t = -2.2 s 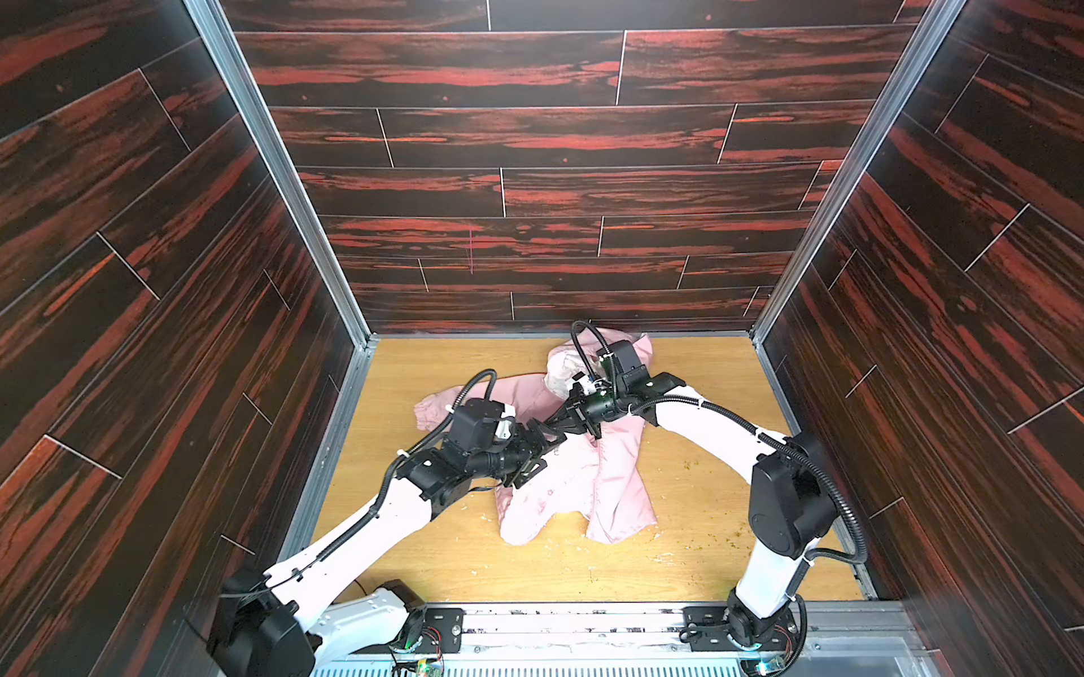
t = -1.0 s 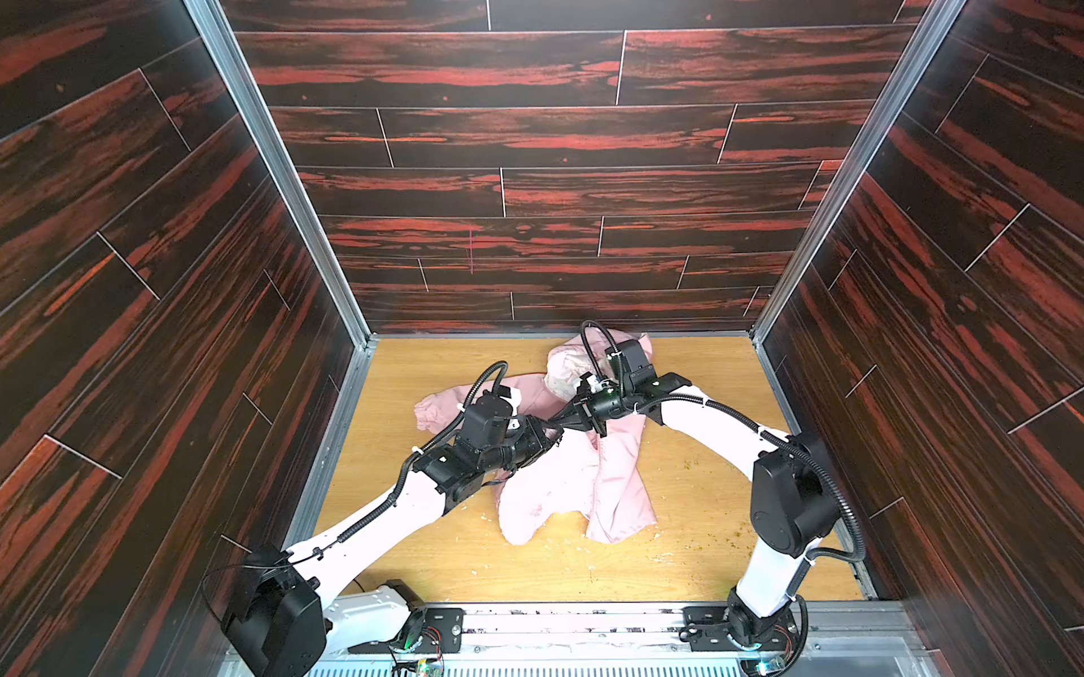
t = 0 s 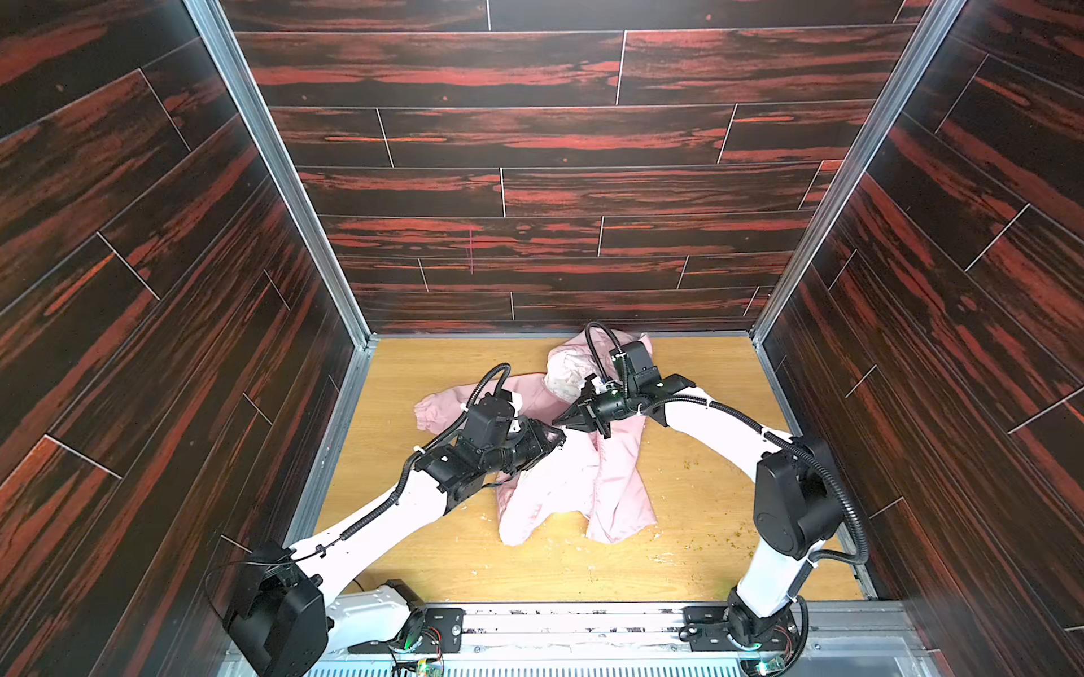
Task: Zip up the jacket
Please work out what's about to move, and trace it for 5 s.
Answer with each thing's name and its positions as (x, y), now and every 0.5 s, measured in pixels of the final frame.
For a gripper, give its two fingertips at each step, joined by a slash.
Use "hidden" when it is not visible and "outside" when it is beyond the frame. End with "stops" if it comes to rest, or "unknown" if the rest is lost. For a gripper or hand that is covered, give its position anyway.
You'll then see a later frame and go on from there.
left gripper: (564, 433)/(562, 440) (566, 434)/(564, 440) (567, 435)/(566, 440) (569, 430)/(567, 435) (570, 428)/(568, 433) (571, 428)/(569, 433) (560, 423)/(558, 428) (556, 430)/(554, 436) (555, 435)/(553, 440) (548, 433)/(546, 438) (541, 436)/(539, 441)
right gripper: (552, 420)/(554, 425) (553, 420)/(555, 425) (554, 420)/(556, 425) (556, 417)/(558, 423) (558, 416)/(560, 421) (559, 416)/(561, 421) (579, 408)/(597, 437) (593, 467)/(615, 495) (617, 462)/(629, 486) (655, 444)/(654, 467) (637, 478)/(644, 500)

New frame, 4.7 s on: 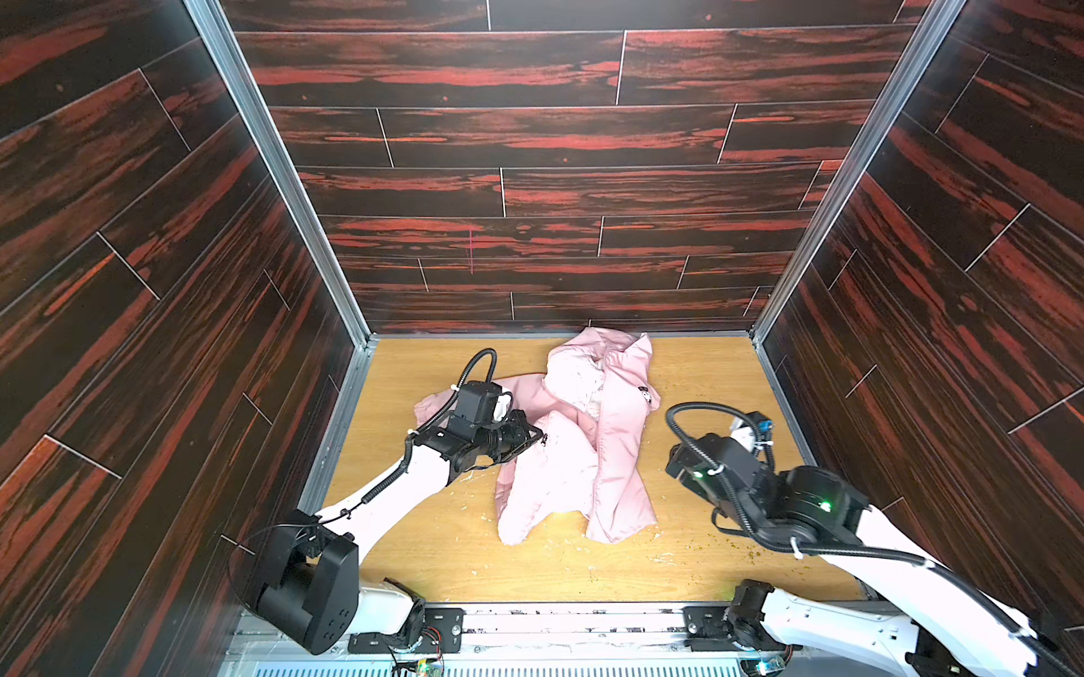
right gripper: (671, 449)/(667, 471) (615, 498)/(629, 520) (584, 526)/(604, 551) (584, 535)/(602, 562) (590, 527)/(603, 554) (593, 524)/(604, 551) (597, 521)/(604, 548) (595, 521)/(602, 546) (589, 523)/(598, 545) stops

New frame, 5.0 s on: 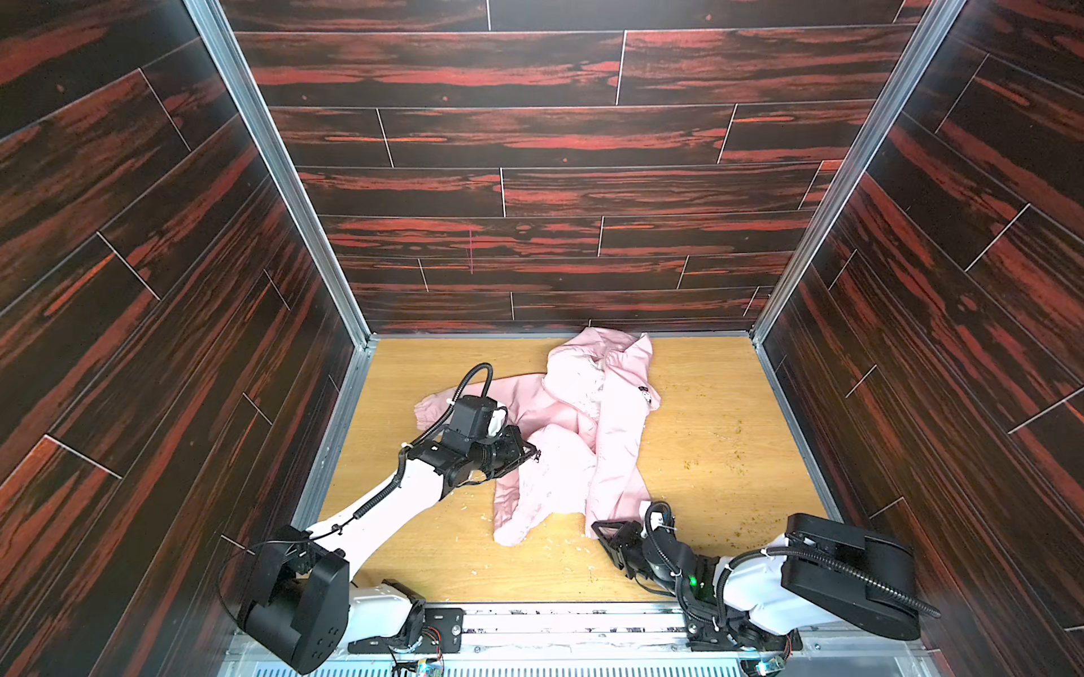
pink jacket: (557, 435) (557, 434) (556, 434) (556, 433) (556, 432) (555, 430) (554, 425) (556, 411) (558, 403) (558, 393) (558, 385)
left gripper: (535, 447)/(534, 452) (536, 448)/(534, 453) (536, 449)/(535, 454) (537, 450)/(535, 455) (537, 450)/(535, 455) (538, 446)/(536, 451) (541, 423)/(539, 429) (543, 362)/(543, 367) (546, 349)/(547, 354) (547, 326)/(549, 331) (555, 304)/(558, 309)
right gripper: (591, 525)/(598, 537) (587, 524)/(593, 534) (583, 523)/(589, 531) (579, 522)/(584, 528) (576, 521)/(579, 526) (575, 513)/(579, 518) (579, 480)/(582, 485) (605, 413)/(605, 420) (628, 374)/(627, 382) (619, 341)/(619, 346) (603, 310)/(601, 315)

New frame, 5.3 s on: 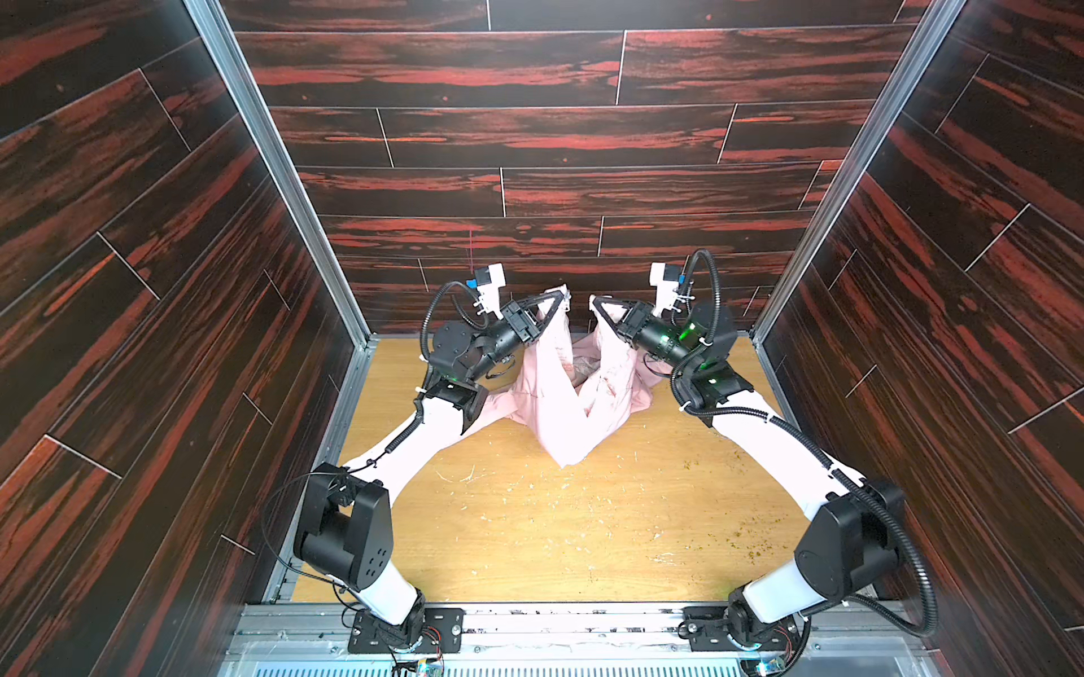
right gripper: (593, 298)/(591, 303) (591, 276)/(589, 281) (582, 274)/(580, 280) (579, 275)/(577, 281) (576, 276)/(574, 281) (576, 278)/(574, 283) (576, 279)/(574, 284) (577, 286)/(575, 291) (578, 291)/(576, 296) (580, 297)/(578, 302) (580, 300)/(579, 306)

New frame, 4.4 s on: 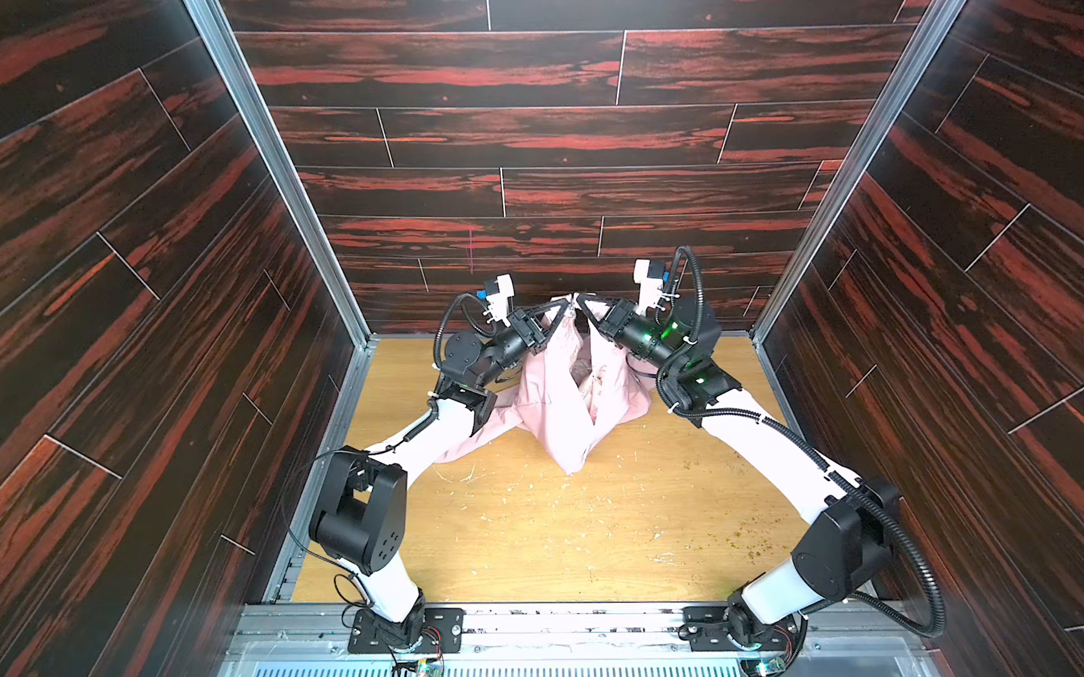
left gripper: (567, 300)/(571, 305) (568, 302)/(572, 307) (569, 305)/(572, 310) (572, 307)/(575, 312) (572, 308)/(575, 313) (571, 308)/(574, 313) (571, 309)/(574, 314) (571, 310)/(574, 315) (570, 314)/(571, 320) (567, 320)/(569, 325) (567, 324)/(569, 329)
right gripper: (579, 296)/(578, 301) (580, 300)/(578, 305) (581, 303)/(579, 308) (584, 307)/(582, 312) (583, 308)/(582, 313) (582, 310)/(580, 315) (580, 314)/(579, 319) (579, 316)/(577, 321) (576, 321)/(574, 326) stops

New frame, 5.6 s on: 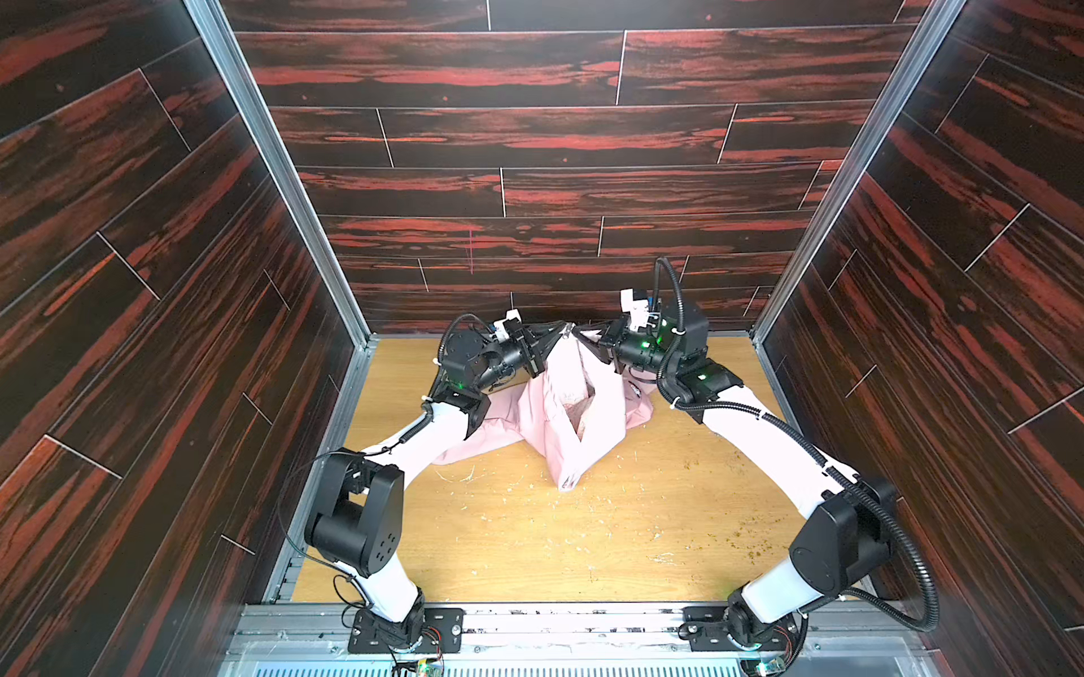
pink jacket: (550, 403) (550, 399) (550, 398) (551, 405) (554, 414) (558, 420) stops
left gripper: (564, 322)/(566, 327) (561, 315)/(562, 320) (559, 310)/(561, 315) (558, 330)/(560, 335) (555, 356)/(556, 362) (552, 375)/(552, 380) (541, 375)/(542, 380) (533, 369)/(535, 374) (537, 370)/(539, 375) (539, 376)/(540, 381) (540, 383)/(540, 388)
right gripper: (572, 328)/(572, 333) (569, 322)/(569, 327) (568, 316)/(568, 321) (566, 333)/(566, 338) (563, 360)/(563, 365) (559, 382)/(559, 387) (551, 402)/(554, 412) (545, 405)/(550, 423) (545, 393)/(547, 415) (544, 389)/(545, 410) (544, 384)/(544, 405)

